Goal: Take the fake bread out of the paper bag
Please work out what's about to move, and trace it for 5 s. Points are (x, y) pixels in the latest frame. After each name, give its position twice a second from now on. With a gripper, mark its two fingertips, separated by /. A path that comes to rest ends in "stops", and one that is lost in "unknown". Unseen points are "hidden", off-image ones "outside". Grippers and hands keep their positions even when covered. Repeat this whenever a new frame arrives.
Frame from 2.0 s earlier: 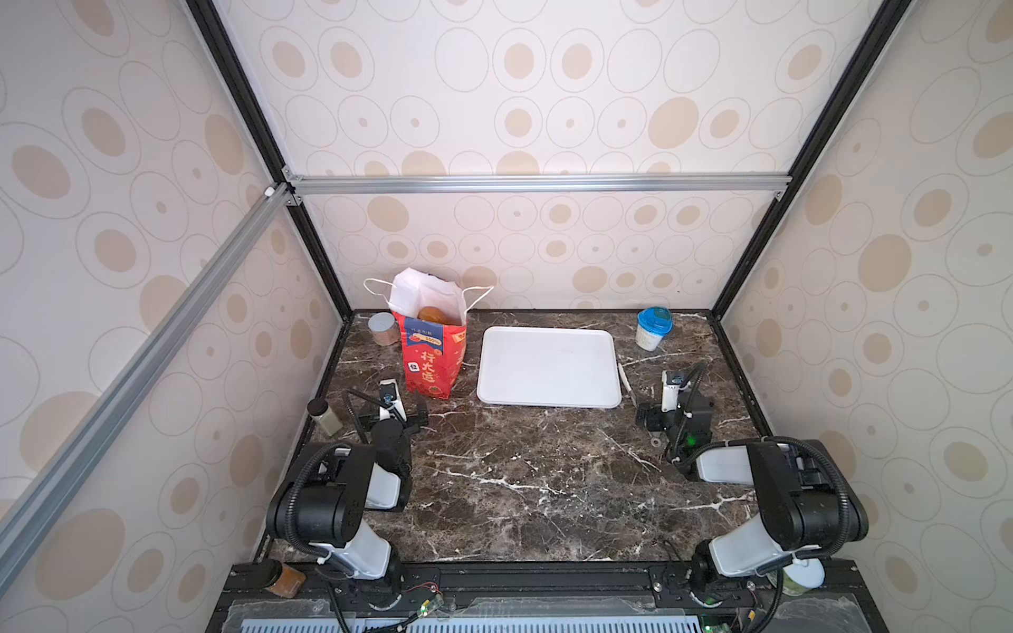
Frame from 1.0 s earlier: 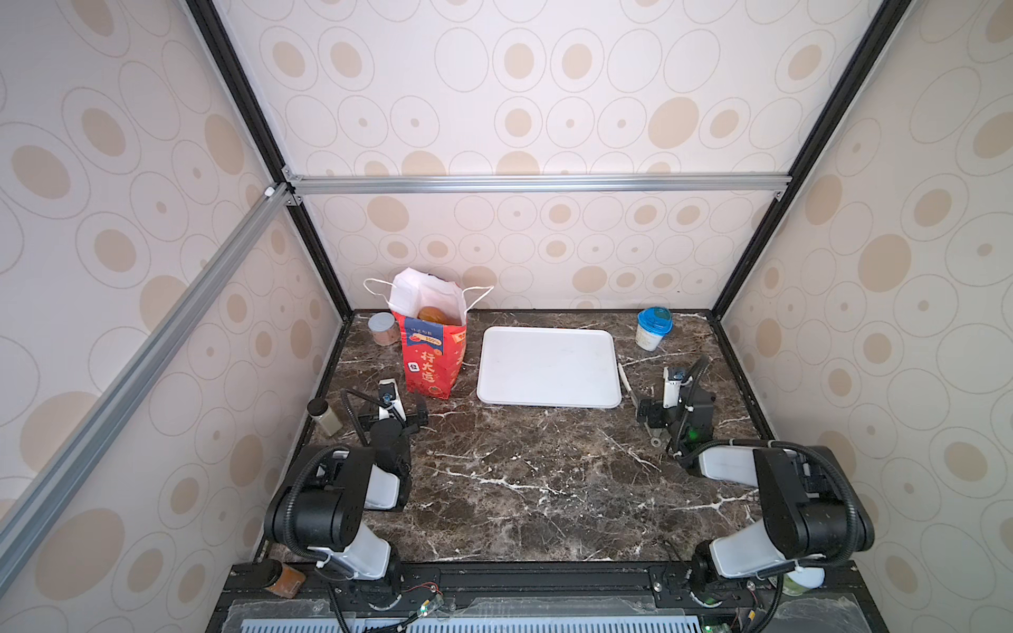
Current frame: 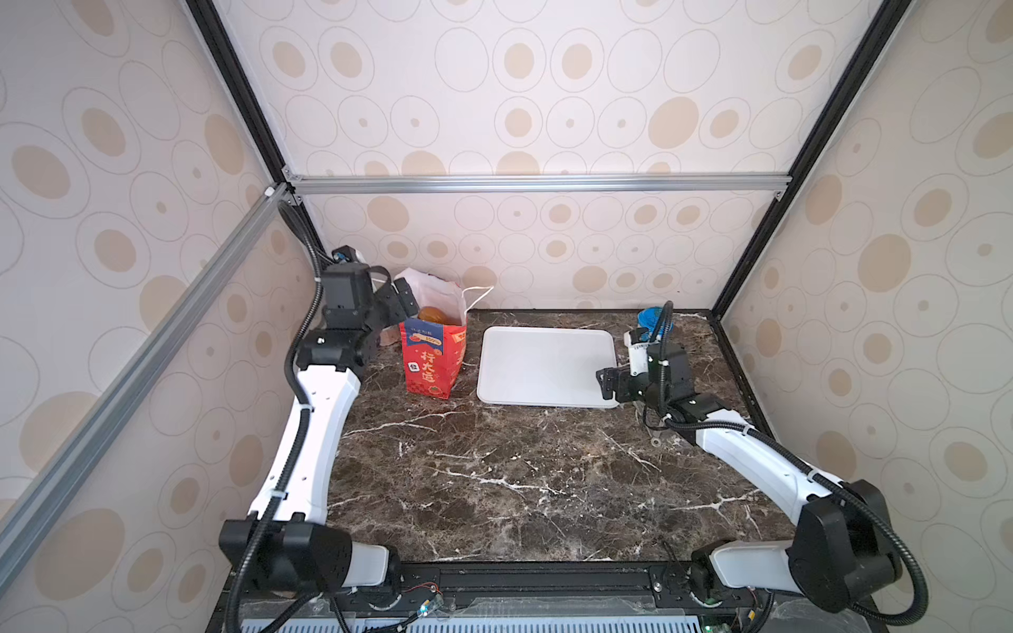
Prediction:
red paper bag: (431, 332) (431, 332) (431, 332) (431, 332) (431, 334) (438, 347) (465, 397) (467, 415) (462, 417) stops
round bread bun: (432, 318) (432, 318) (432, 318) (432, 318) (430, 321) (437, 334) (474, 383) (482, 407) stops
robot's left gripper: (364, 307)/(405, 290) (383, 315)/(402, 304) (391, 302)/(407, 291) (403, 296)/(404, 296) (407, 284)/(408, 284) (436, 308)/(436, 308) (464, 373)/(464, 373) (479, 410)/(479, 411) (474, 411)/(474, 411) (470, 407)/(470, 407) (465, 403)/(466, 403)
robot's right gripper: (600, 372)/(633, 367) (581, 376)/(613, 370) (579, 379)/(609, 373) (580, 387)/(609, 380) (582, 388)/(611, 382) (592, 385)/(621, 379) (617, 396)/(654, 395) (642, 418)/(681, 425) (636, 419)/(673, 425) (638, 409)/(667, 413) (643, 409)/(664, 411)

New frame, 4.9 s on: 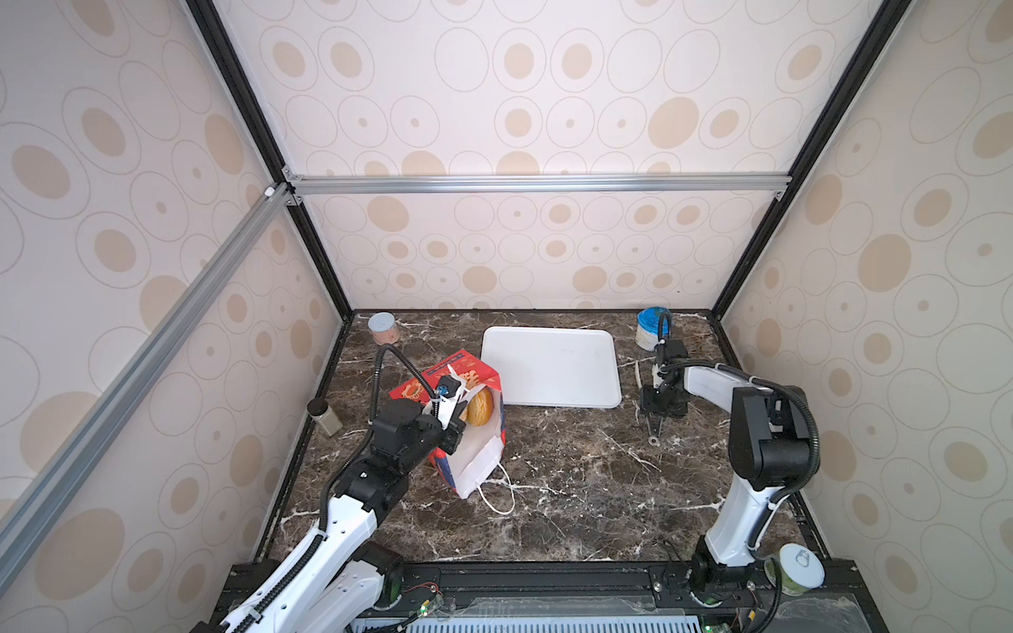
white-tipped metal tongs: (651, 400) (643, 400) (648, 406) (653, 411) (652, 409) (622, 411) (574, 439) (526, 431) (523, 418) (518, 414) (514, 414)
robot's right gripper: (644, 409)/(664, 411) (635, 411)/(658, 413) (641, 419)/(658, 421) (648, 419)/(664, 420) (646, 417)/(661, 418) (622, 411)/(636, 414) (571, 451)/(581, 452) (520, 442)/(531, 444) (520, 424)/(534, 424) stops

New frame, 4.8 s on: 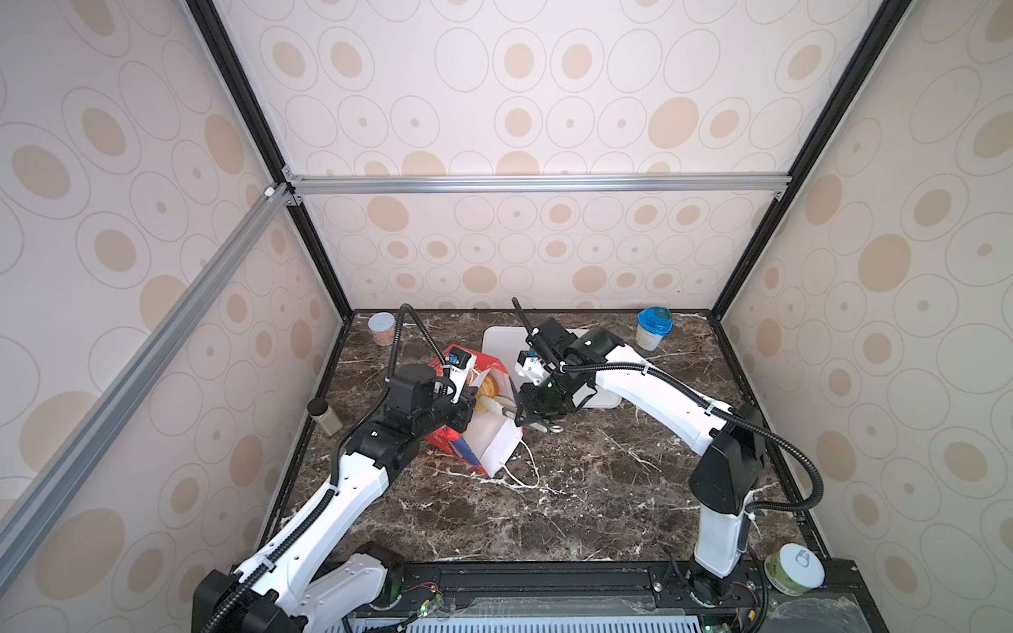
red paper bag: (469, 410) (467, 408) (464, 405) (458, 401) (444, 390) (435, 374) (437, 375) (440, 385) (444, 395) stops
white-tipped metal tongs: (513, 413) (517, 416) (523, 423) (528, 428) (530, 419) (544, 395) (560, 374) (555, 375) (550, 376) (554, 382) (563, 415)
round bread bun: (483, 391) (480, 392) (478, 394) (475, 395) (472, 387) (493, 362) (520, 336) (519, 339) stops
robot's left gripper: (476, 390)/(477, 390) (475, 390)/(476, 390) (475, 383)/(476, 383) (464, 372)/(464, 372) (447, 359)/(448, 359) (441, 343)/(441, 343) (445, 349)/(446, 349) (442, 367)/(442, 368) (446, 373)/(447, 374) (452, 371)/(452, 371) (455, 372)/(456, 373)
robot's right gripper: (515, 421)/(528, 420) (519, 424)/(524, 424) (530, 433)/(535, 432) (526, 435)/(531, 434) (528, 427)/(532, 426) (543, 402)/(546, 402) (554, 376)/(558, 377) (542, 381)/(546, 383) (543, 383)/(550, 389) (552, 388)/(558, 393) (567, 417)/(573, 421)

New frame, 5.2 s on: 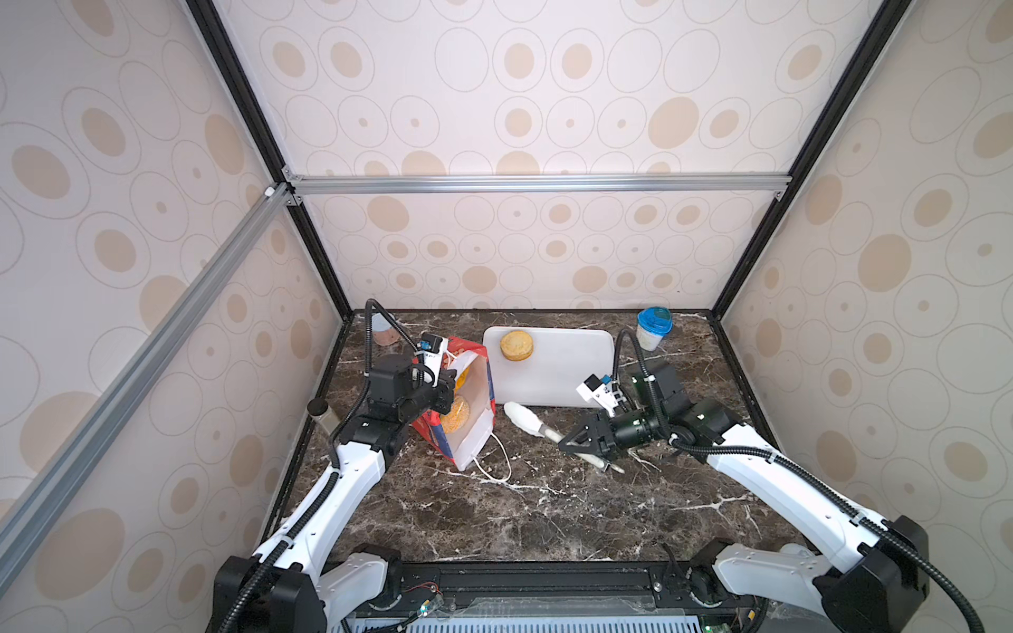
red paper bag: (448, 400) (448, 400) (453, 399) (457, 397) (456, 397) (455, 398) (442, 398) (424, 389) (421, 381) (429, 391) (431, 392)
white-tipped metal tongs: (560, 438) (527, 454) (518, 446) (510, 438) (502, 434) (500, 436) (510, 439) (526, 437) (592, 389) (581, 367) (570, 372)
oval bread roll: (453, 413) (454, 413) (457, 411) (461, 410) (461, 411) (461, 417) (468, 418) (478, 410) (556, 356) (552, 343) (541, 351)
long orange bread: (454, 381) (454, 381) hidden hidden hidden hidden hidden hidden hidden (431, 381) (432, 383)
robot's left gripper: (455, 372)/(455, 373) (457, 372)/(457, 373) (456, 371)/(457, 371) (459, 376)/(460, 376) (460, 379)/(461, 380) (460, 383)/(460, 383) (450, 372)/(451, 372) (434, 358)/(435, 358) (426, 352)/(426, 352) (423, 360)/(423, 360) (425, 362)/(425, 362)
robot's right gripper: (559, 447)/(565, 451) (527, 464)/(534, 467) (511, 456)/(520, 461) (508, 444)/(518, 450) (495, 436)/(507, 444) (497, 442)/(503, 445) (512, 443)/(518, 445) (532, 446)/(537, 446) (588, 395)/(593, 398) (576, 370)/(581, 373) (568, 373)/(573, 377)

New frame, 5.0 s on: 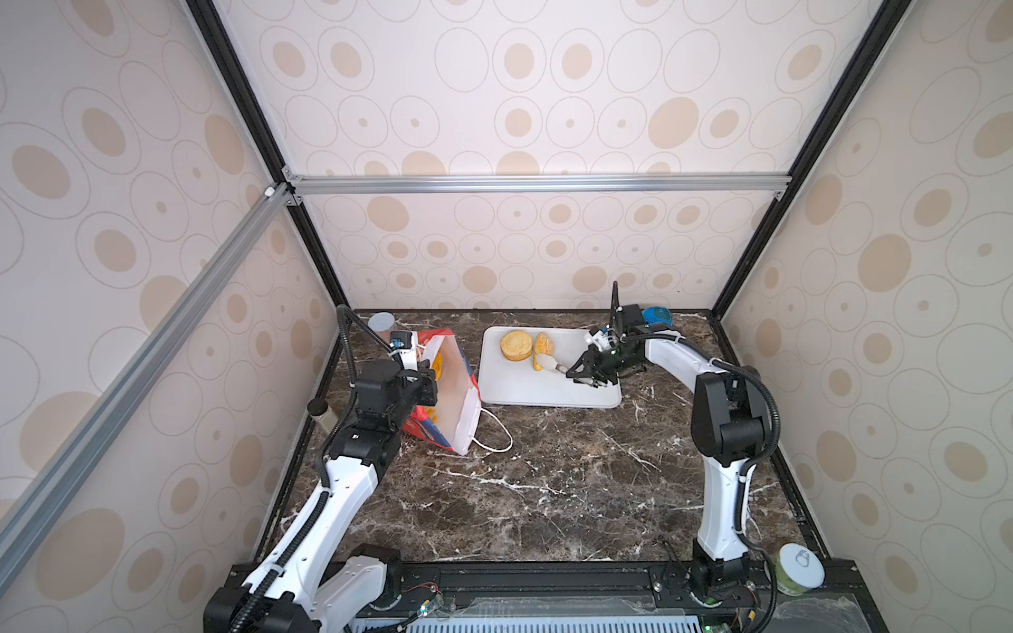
red paper bag: (431, 392) (432, 394) (435, 401) (438, 408) (442, 408) (446, 411) (451, 415) (453, 422) (443, 419) stops
white-tipped metal tongs: (570, 372) (570, 375) (569, 378) (568, 381) (570, 377) (559, 407) (522, 451) (491, 436) (471, 432) (468, 435) (491, 448)
robot's left gripper: (425, 362)/(425, 362) (429, 364)/(430, 364) (444, 377)/(444, 377) (443, 378)/(444, 379) (445, 380)/(445, 380) (457, 387)/(457, 388) (462, 393)/(463, 393) (468, 407)/(469, 407) stops
robot's right gripper: (568, 373)/(573, 377) (567, 376)/(575, 382) (577, 390)/(585, 396) (566, 384)/(577, 392) (567, 379)/(579, 388) (560, 414)/(571, 418) (524, 461)/(535, 464) (486, 443)/(500, 445) (469, 446)/(482, 448) (469, 450)/(474, 451) (497, 462)/(503, 462)

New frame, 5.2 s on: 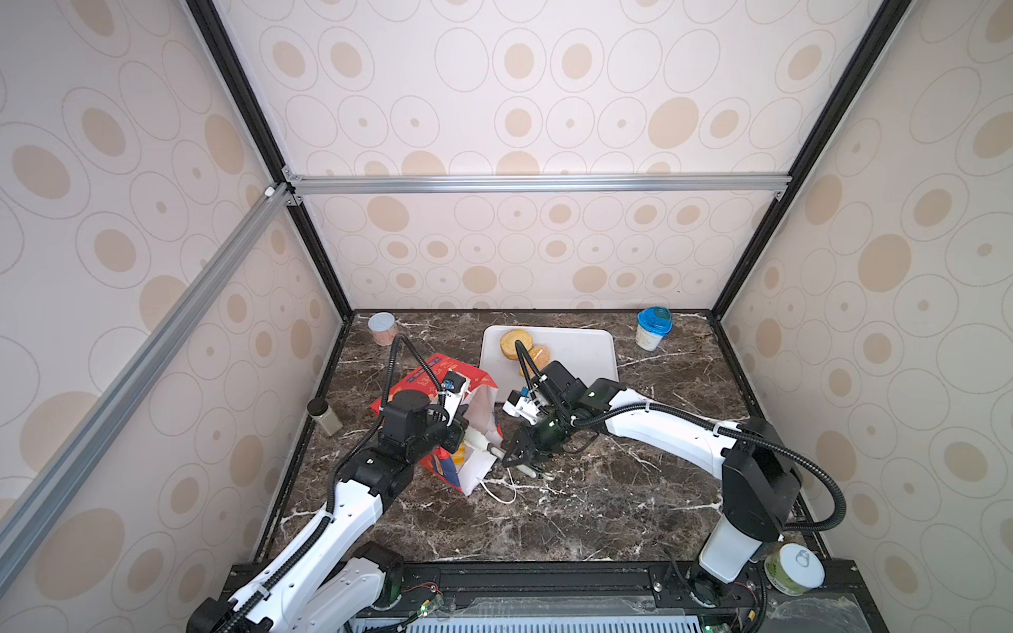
red paper bag: (442, 418) (442, 412) (443, 406) (439, 406) (425, 397) (428, 374) (431, 375) (435, 377) (441, 387) (446, 403) (448, 410)
white-tipped metal tongs: (500, 453) (510, 446) (515, 438) (514, 429) (525, 415) (538, 396) (571, 390) (600, 384) stops
ridged spiral bread: (454, 442) (462, 431) (463, 422) (463, 416) (468, 400) (482, 377) (525, 367) (562, 358) (560, 361) stops
robot's left gripper: (466, 407)/(467, 407) (465, 401)/(466, 402) (459, 384)/(460, 384) (457, 385)/(458, 385) (441, 371)/(442, 371) (441, 341)/(442, 341) (439, 340)/(440, 340) (438, 348)/(438, 348) (436, 355)/(437, 355) (447, 375)/(448, 376) (450, 382)/(451, 383)
robot's right gripper: (503, 463)/(508, 463) (513, 458)/(518, 458) (522, 445)/(528, 444) (512, 438)/(517, 436) (522, 423)/(527, 421) (538, 402)/(543, 401) (590, 380)/(594, 382) (595, 387)/(600, 390) (591, 384)/(598, 388) (598, 383)/(608, 388) (583, 391)/(592, 394)

